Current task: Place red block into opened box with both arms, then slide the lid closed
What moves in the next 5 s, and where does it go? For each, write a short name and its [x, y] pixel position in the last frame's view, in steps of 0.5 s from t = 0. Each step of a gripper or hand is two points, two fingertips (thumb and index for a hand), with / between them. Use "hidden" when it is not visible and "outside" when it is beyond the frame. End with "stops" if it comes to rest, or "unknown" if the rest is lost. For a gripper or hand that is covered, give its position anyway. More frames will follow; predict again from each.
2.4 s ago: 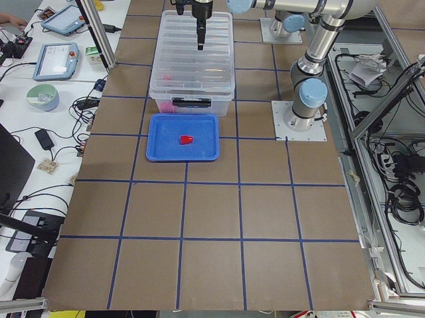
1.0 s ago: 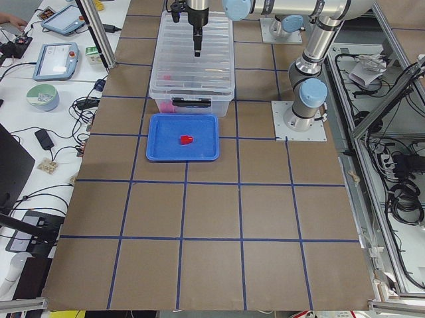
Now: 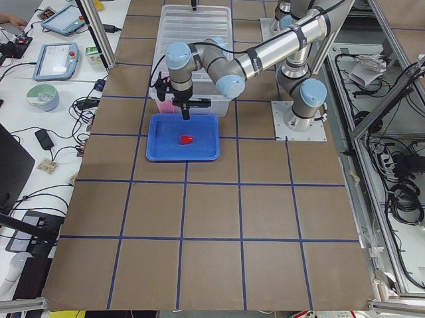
red block: [187, 140] [187, 140] [187, 140] [186, 138] [183, 134] [181, 130] [188, 116] [194, 103] [200, 89] [201, 92] [201, 95]
clear ribbed plastic lid: [195, 44] [195, 35] [196, 26] [196, 21] stops
left gripper: [186, 120]/[186, 114] [187, 131]/[186, 124] [188, 143]/[186, 134] [187, 145]/[185, 136] [184, 140]/[183, 132] [182, 134]/[181, 128] [188, 120]/[187, 115] [193, 107]/[193, 102] [199, 94]/[198, 88] stops
human hand: [22, 30]/[29, 25] [22, 30]/[28, 25] [22, 30]/[28, 25] [22, 30]/[28, 25] [22, 30]/[28, 25] [22, 30]/[28, 25] [20, 32]/[27, 27] [19, 34]/[25, 30] stops

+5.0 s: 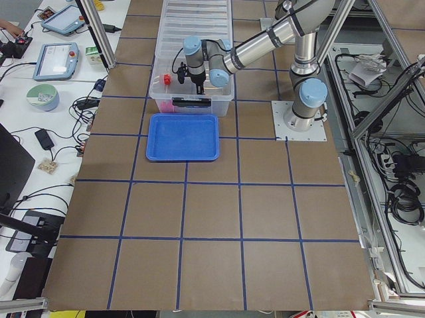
clear ribbed plastic lid: [196, 21] [196, 21] [196, 21] [196, 23] [196, 26] [195, 29] [195, 39] [194, 47] [194, 52] stops
left gripper: [201, 95]/[200, 91] [195, 85]/[195, 80] [196, 65]/[196, 61] [197, 56]/[197, 51] [198, 56]/[198, 51] [198, 56]/[198, 51] stops

